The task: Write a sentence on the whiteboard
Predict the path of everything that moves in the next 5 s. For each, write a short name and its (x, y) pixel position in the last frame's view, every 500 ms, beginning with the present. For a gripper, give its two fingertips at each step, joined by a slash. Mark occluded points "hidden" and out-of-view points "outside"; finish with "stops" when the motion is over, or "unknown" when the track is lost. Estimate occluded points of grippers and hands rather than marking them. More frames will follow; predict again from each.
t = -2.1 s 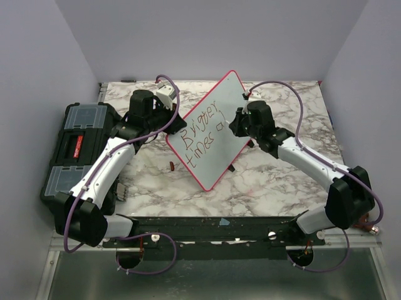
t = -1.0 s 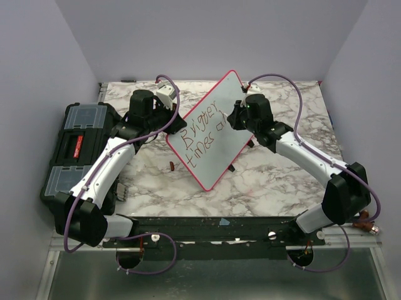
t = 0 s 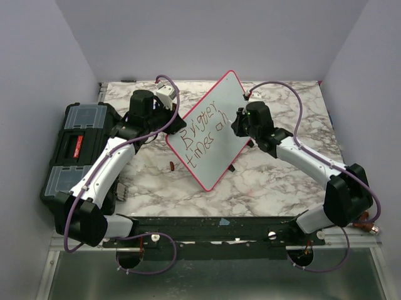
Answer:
white marker pen: (235, 124) (236, 125) (236, 118) (235, 118) (237, 116) (236, 115) (234, 117) (236, 121) (239, 120) (243, 113) (242, 110)
robot's right gripper: (232, 126)/(233, 125) (235, 126)/(236, 126) (234, 116)/(235, 116) (234, 118)/(235, 118) (235, 117)/(236, 117) (233, 115)/(234, 115) (232, 118)/(233, 118) (233, 123)/(234, 123) (236, 121)/(238, 121) (244, 111)/(246, 111) (239, 111)/(241, 111)

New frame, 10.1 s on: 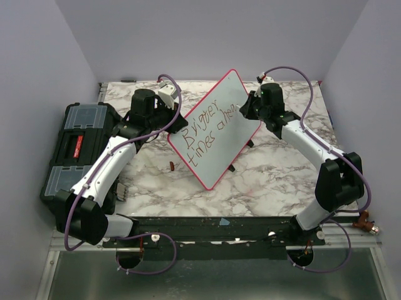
white marker pen: (243, 109) (244, 111) (244, 111) (244, 108) (243, 103) (242, 102) (244, 108) (250, 109) (263, 105) (262, 115) (262, 116)
robot's right gripper: (241, 110)/(242, 110) (241, 111)/(242, 111) (242, 112)/(243, 112) (241, 109)/(242, 109) (240, 102)/(241, 102) (239, 103)/(241, 103) (241, 109)/(242, 109) (249, 110)/(250, 111) (262, 103)/(264, 103) (260, 113)/(262, 113) (260, 114)/(262, 114)

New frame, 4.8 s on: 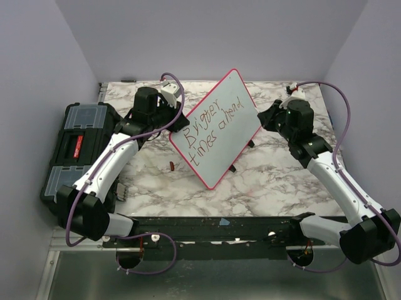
red-framed whiteboard: (218, 129) (217, 129) (216, 131) (219, 132) (224, 132) (230, 132) stops
robot's left gripper: (187, 121)/(189, 122) (186, 120)/(188, 121) (181, 122)/(185, 124) (184, 128)/(189, 131) (192, 128)/(198, 131) (199, 127)/(208, 133) (196, 125)/(212, 135) (184, 117)/(204, 127) (164, 128)/(182, 130) (160, 145)/(177, 143) (163, 158)/(176, 156)

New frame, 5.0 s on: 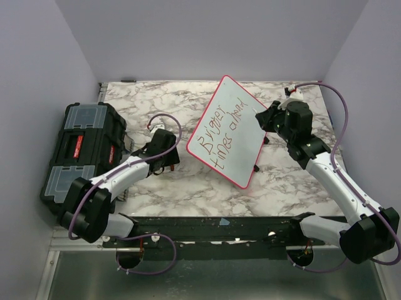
white marker pen: (260, 116) (259, 116) (259, 116) (258, 117) (253, 119) (235, 121) (217, 123) (208, 125) (198, 131) (192, 133) (188, 135)
small red marker cap: (172, 166) (172, 166) (172, 166) (174, 167) (175, 166) (170, 154) (165, 141) (159, 136) (160, 128) (165, 121) (166, 118)
robot's left gripper: (163, 160)/(176, 158) (165, 163)/(176, 161) (168, 165)/(175, 163) (173, 163)/(174, 163) (174, 164)/(176, 164) (173, 159)/(175, 158) (164, 141)/(165, 140) (155, 133)/(156, 132) (157, 125)/(158, 123) (162, 118)/(162, 116) (162, 116)/(162, 115)
robot's right gripper: (258, 115)/(260, 115) (257, 115)/(259, 115) (257, 115)/(258, 115) (257, 116)/(258, 116) (253, 117)/(254, 117) (246, 118)/(247, 118) (218, 120)/(219, 119) (207, 124)/(208, 124) (197, 132)/(198, 131) (191, 135)/(192, 134) (186, 136)/(187, 135)

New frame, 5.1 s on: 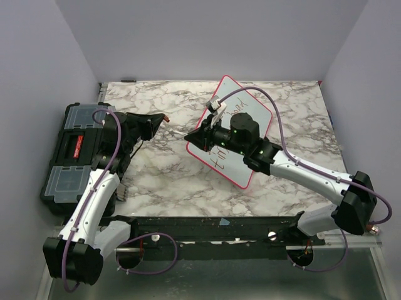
white marker pen: (187, 136) (184, 132) (183, 130) (183, 129) (183, 128) (183, 128) (183, 128) (179, 126) (175, 123) stops
robot's right gripper: (185, 137)/(186, 136) (183, 134)/(184, 133) (182, 130)/(183, 129) (182, 128)/(183, 128) (182, 127)/(183, 127) (182, 128)/(183, 127) (182, 127)/(183, 126) (179, 125)/(180, 125) (176, 122)/(177, 121) (173, 121)/(174, 120) (172, 121)/(174, 120)

